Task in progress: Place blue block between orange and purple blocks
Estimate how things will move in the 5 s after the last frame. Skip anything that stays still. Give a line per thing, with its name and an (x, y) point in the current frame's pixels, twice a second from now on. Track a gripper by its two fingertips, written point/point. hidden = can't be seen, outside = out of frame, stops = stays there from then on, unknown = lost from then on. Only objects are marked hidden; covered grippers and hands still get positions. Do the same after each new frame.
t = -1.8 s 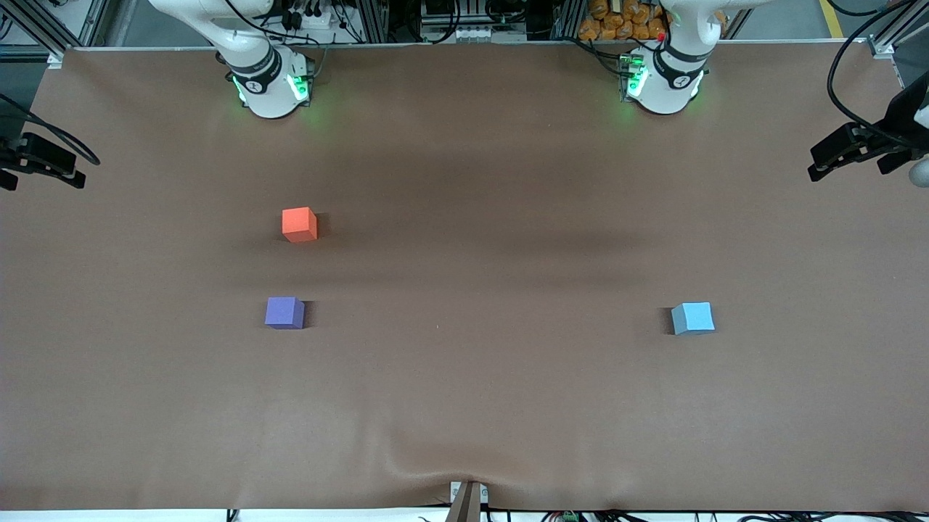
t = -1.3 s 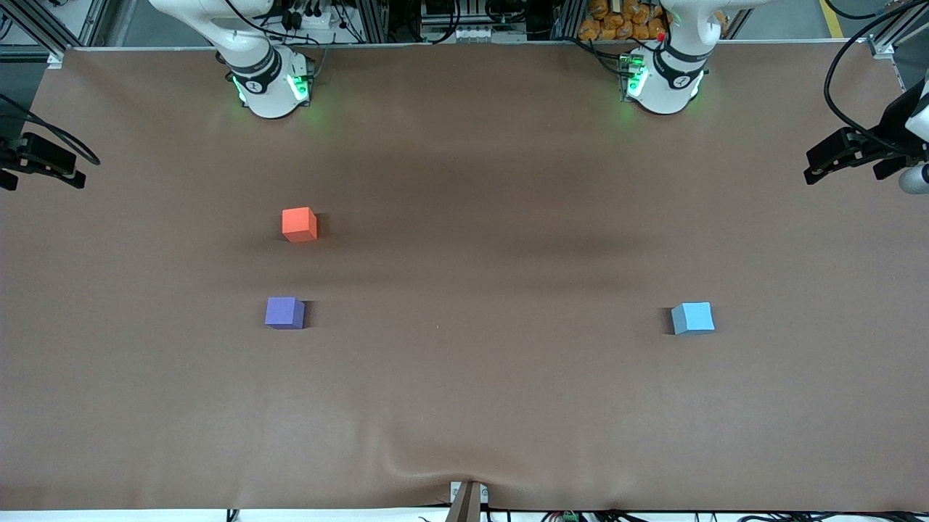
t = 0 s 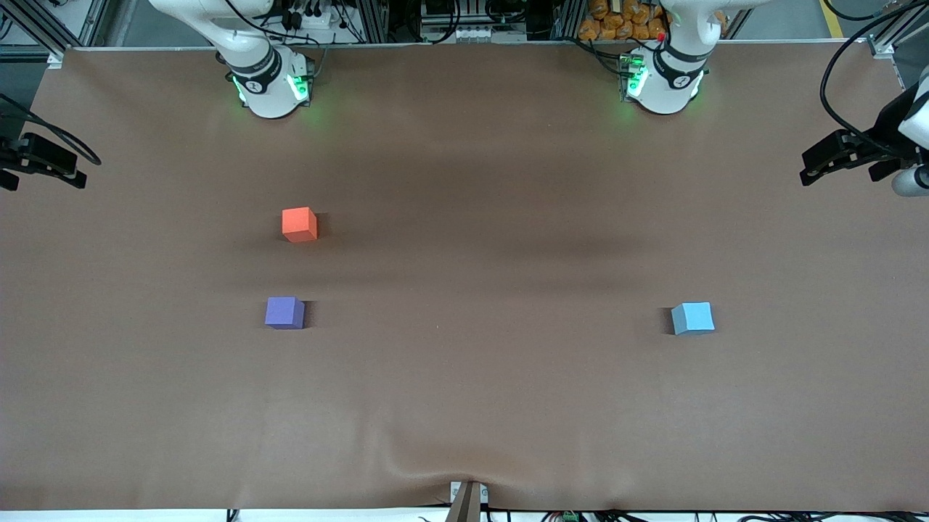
light blue block: (692, 318) (692, 318) (692, 318) (692, 318) (692, 318) (692, 318) (692, 318) (688, 321) (654, 323) hidden hidden
robot's left gripper: (805, 180)/(869, 175) (802, 185)/(864, 180) (768, 226)/(823, 222) (717, 278)/(763, 276) (690, 305)/(730, 304) (677, 312)/(715, 311) (674, 316)/(710, 315) (678, 318)/(701, 317) (651, 320)/(675, 322) (554, 302)/(578, 304) (483, 287)/(507, 287)
robot's right gripper: (22, 185)/(84, 183) (23, 186)/(85, 183) (23, 186)/(86, 184) (24, 186)/(87, 184) (25, 186)/(87, 184) (26, 186)/(89, 184) (29, 187)/(91, 184) (111, 207)/(170, 196) (177, 249)/(229, 235) (272, 271)/(318, 250) (309, 256)/(354, 248)

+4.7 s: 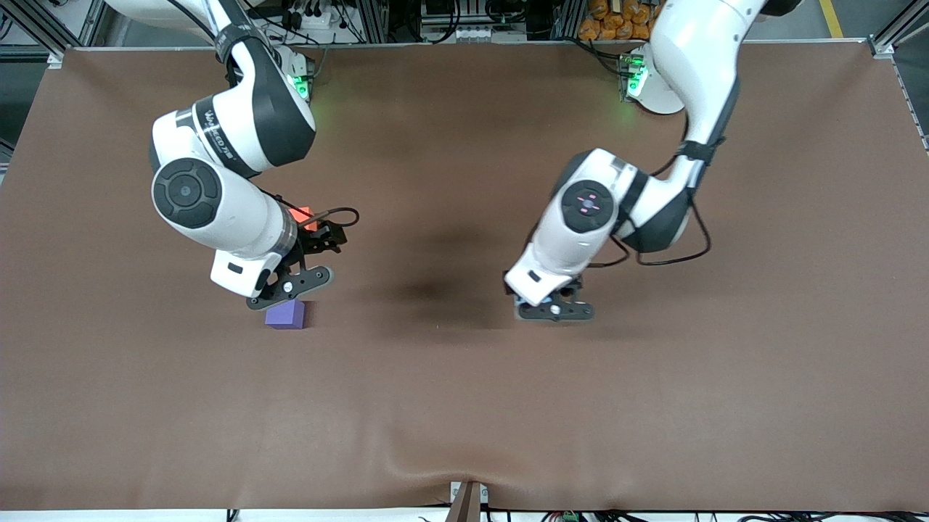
light blue block: hidden (459, 273) (421, 270) (412, 273) (412, 273) (412, 273) (412, 273) (413, 273) (405, 282) (365, 282) (305, 266)
robot's left gripper: (520, 297)/(545, 297) (456, 274)/(480, 274) (408, 260)/(430, 262) (399, 259)/(433, 263) (468, 293)/(513, 287) (663, 337)/(712, 319) (790, 292)/(851, 279) (820, 237)/(880, 229) (823, 195)/(884, 188) (826, 193)/(887, 186) (833, 176)/(896, 170)
robot's right gripper: (290, 267)/(335, 249) (306, 260)/(349, 257) (273, 275)/(314, 275) (265, 283)/(307, 281) (296, 283)/(337, 277) (377, 273)/(416, 266) (387, 276)/(425, 270) (394, 270)/(432, 269) (399, 275)/(421, 274) (340, 289)/(363, 288) (284, 262)/(306, 260)

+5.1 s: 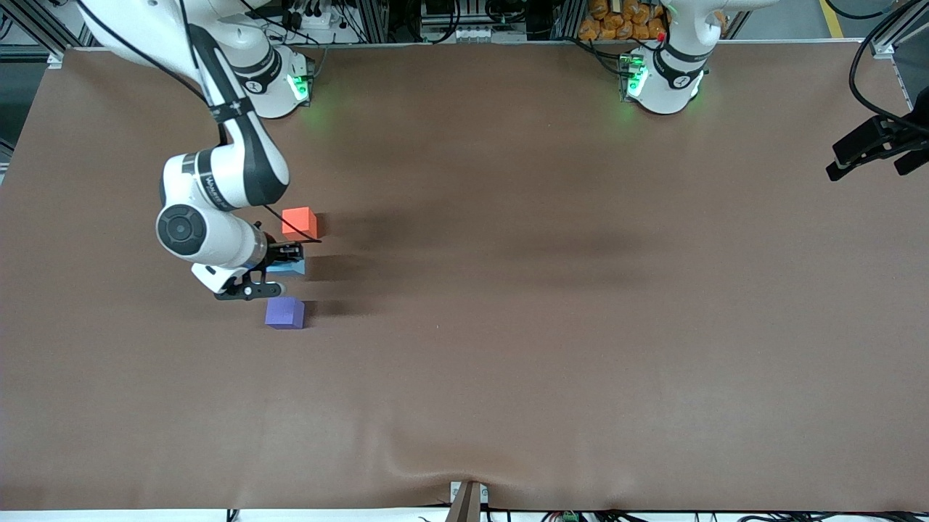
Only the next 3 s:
robot's right gripper: (273, 259)/(295, 257) (275, 260)/(296, 259) (276, 265)/(296, 264) (279, 265)/(299, 265) (278, 266)/(302, 264) (247, 271)/(287, 269) (128, 231)/(177, 230)

